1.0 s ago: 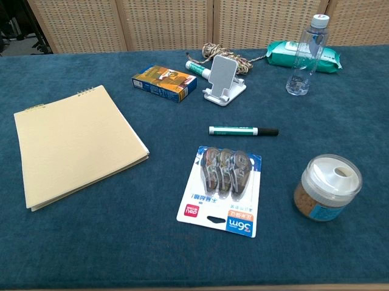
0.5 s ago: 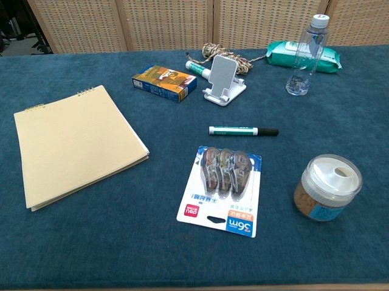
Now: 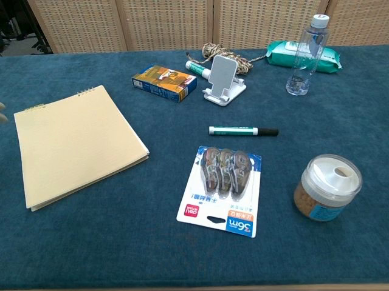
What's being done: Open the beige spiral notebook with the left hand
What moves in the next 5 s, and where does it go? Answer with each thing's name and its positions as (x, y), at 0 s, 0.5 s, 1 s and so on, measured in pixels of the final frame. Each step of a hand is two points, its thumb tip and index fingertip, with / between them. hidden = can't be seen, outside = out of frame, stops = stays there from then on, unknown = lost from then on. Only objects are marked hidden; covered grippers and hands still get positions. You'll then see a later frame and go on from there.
beige spiral notebook: (75, 142) (75, 142) (75, 142) (75, 142) (77, 141) (79, 138) (80, 136) (80, 137) (74, 148) (70, 135) (65, 109)
left robot hand: (0, 185)/(7, 121) (11, 222)/(51, 170) (22, 217)/(52, 177) (31, 209)/(55, 176) (35, 206)/(53, 179) (36, 197)/(36, 192) (35, 194)/(33, 192) (35, 194)/(32, 192) (29, 201)/(25, 199) outside outside

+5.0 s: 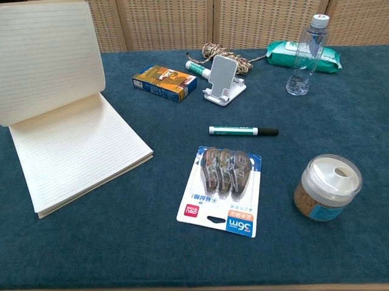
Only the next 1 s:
beige spiral notebook: (65, 109) (61, 111) (64, 126)

